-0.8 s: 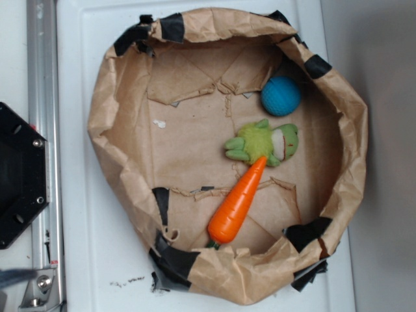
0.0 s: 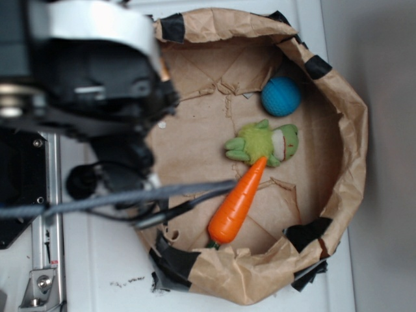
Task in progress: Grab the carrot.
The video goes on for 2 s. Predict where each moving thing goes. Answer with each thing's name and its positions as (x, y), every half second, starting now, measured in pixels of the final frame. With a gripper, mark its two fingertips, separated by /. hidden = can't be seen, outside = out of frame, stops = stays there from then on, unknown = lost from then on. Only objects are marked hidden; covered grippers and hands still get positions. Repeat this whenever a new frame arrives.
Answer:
orange toy carrot: (237, 205) (237, 205) (237, 199) (239, 184) (241, 169)
black robot gripper: (120, 123)/(162, 127) (180, 159)/(224, 169) (218, 176)/(260, 192) (222, 164)/(258, 185) (227, 152)/(256, 178)

